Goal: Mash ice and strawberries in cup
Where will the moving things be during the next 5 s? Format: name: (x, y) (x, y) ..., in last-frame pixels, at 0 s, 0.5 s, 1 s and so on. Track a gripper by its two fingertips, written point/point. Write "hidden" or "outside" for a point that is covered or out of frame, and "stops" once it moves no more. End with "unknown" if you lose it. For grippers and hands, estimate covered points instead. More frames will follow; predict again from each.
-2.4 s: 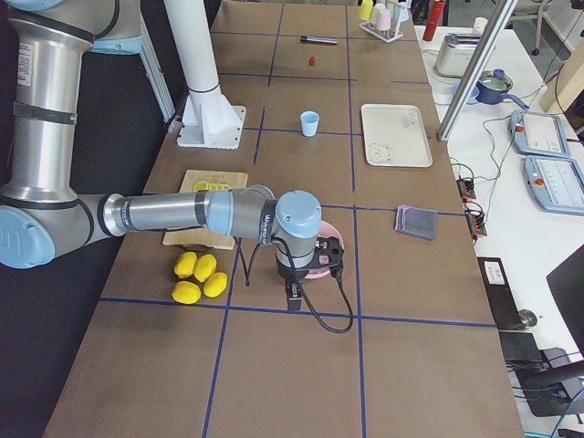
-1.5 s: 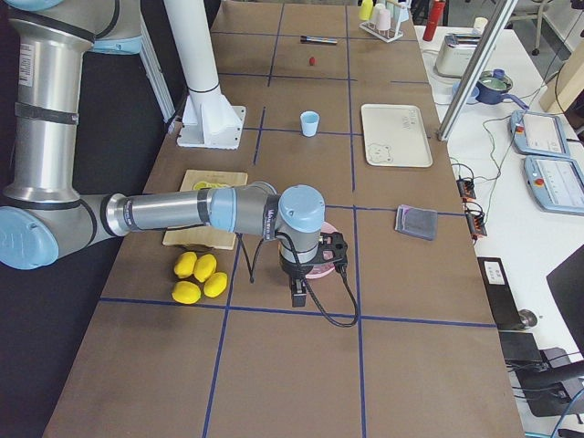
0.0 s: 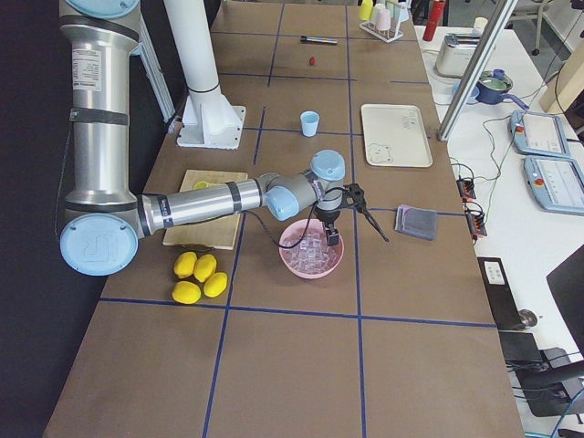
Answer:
clear ice cube: (325, 250) (325, 250) (325, 250) (325, 250) (325, 248) (324, 244) (327, 212) (329, 166) (326, 135) (317, 123) (310, 113)
robot's right gripper: (323, 222)/(330, 244) (320, 230)/(327, 249) (319, 232)/(325, 249) (317, 236)/(321, 252) (316, 237)/(320, 250) (317, 238)/(319, 244) (325, 208)/(327, 213) (333, 159)/(334, 164) (323, 124)/(324, 128) (314, 109)/(314, 113) (311, 110)/(311, 117)

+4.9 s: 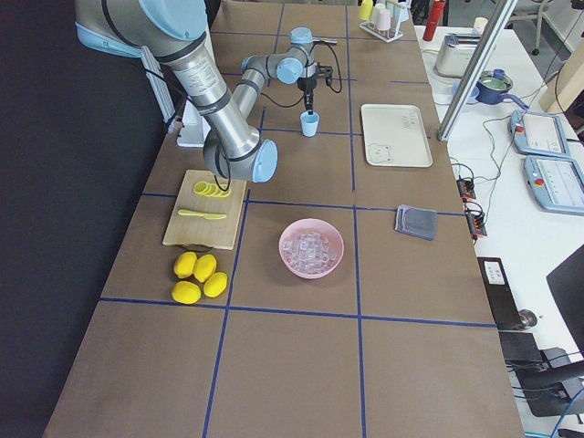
robot's right gripper: (311, 110)/(311, 114) (310, 105)/(310, 119) (310, 102)/(310, 116) (313, 100)/(313, 114) (314, 101)/(314, 116) (315, 104)/(315, 118) (319, 106)/(319, 120) (321, 116)/(320, 131) (332, 140)/(334, 157) (326, 182)/(330, 204) (307, 222)/(309, 245)

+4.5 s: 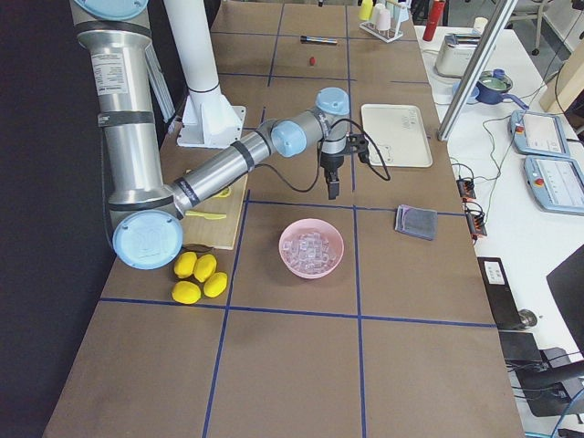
clear ice cube: (306, 250) (306, 250) (306, 250) (306, 250) (306, 250) (305, 249) (304, 246) (303, 243) (308, 212) (321, 164) (320, 119)
robot's right gripper: (327, 178)/(331, 200) (308, 220)/(310, 243) (304, 232)/(305, 252) (302, 232)/(302, 250) (304, 234)/(304, 250) (305, 237)/(305, 250) (302, 241)/(302, 253) (302, 237)/(303, 243) (306, 209)/(307, 214) (324, 155)/(325, 160) (320, 115)/(320, 118)

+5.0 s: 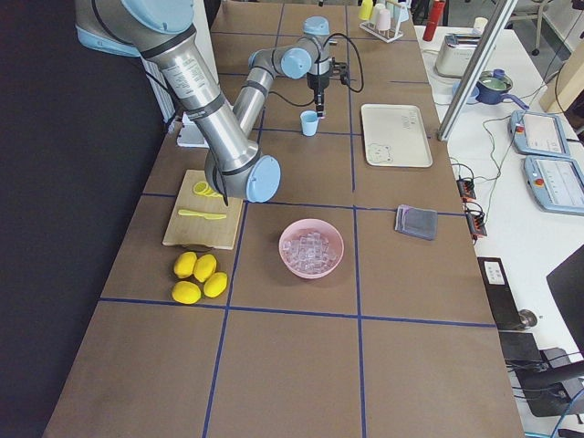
clear ice cube: (320, 117) (314, 111) (309, 108) hidden hidden hidden hidden hidden hidden hidden hidden
robot's right gripper: (320, 114)/(320, 117) (312, 102)/(312, 105) (309, 108)/(308, 111) (308, 101)/(308, 114) (321, 110)/(321, 124) (328, 151)/(332, 168) (319, 202)/(325, 224) (316, 232)/(322, 254) (314, 240)/(319, 262) stops

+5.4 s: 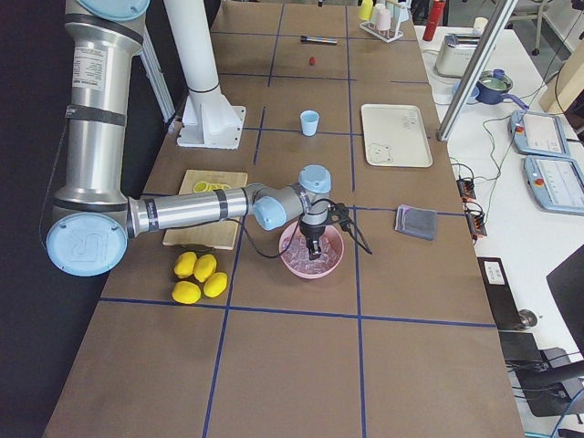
clear ice cube: (316, 258) (315, 255) (311, 234) (311, 196) (312, 154) (313, 122) hidden hidden hidden hidden hidden
robot's right gripper: (309, 247)/(313, 259) (310, 250)/(312, 256) (307, 231)/(309, 238) (320, 191)/(321, 197) (323, 141)/(323, 147) (313, 115)/(312, 119) (309, 110)/(308, 114) (310, 106)/(307, 117) (324, 105)/(321, 119) (350, 133)/(352, 151) (353, 199)/(363, 222)

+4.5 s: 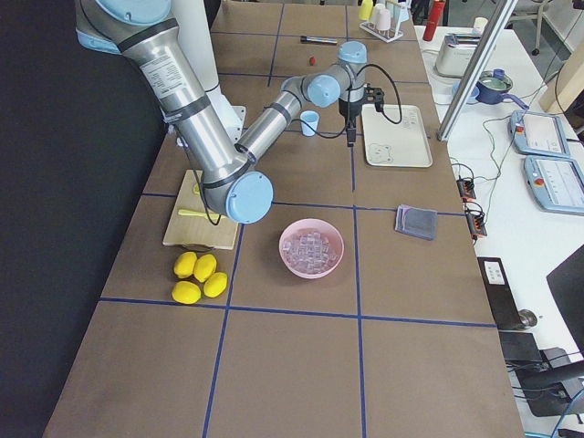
red strawberry: (312, 61) (312, 61) (312, 61) (312, 61) (312, 61) (312, 61) (312, 61) (312, 61) (313, 61) (316, 57) (324, 56)
robot's left gripper: (326, 1)/(322, 8) (333, 0)/(328, 6) (339, 0)/(334, 6) (343, 3)/(338, 9) (336, 31)/(333, 39) (324, 52)/(323, 60) (318, 55)/(316, 63) (316, 57)/(313, 65) (315, 62)/(314, 65) (317, 60)/(317, 62) (326, 56)/(325, 59)
robot's right gripper: (348, 129)/(350, 147) (354, 193)/(364, 215) (316, 262)/(326, 293) (293, 289)/(297, 323) stops

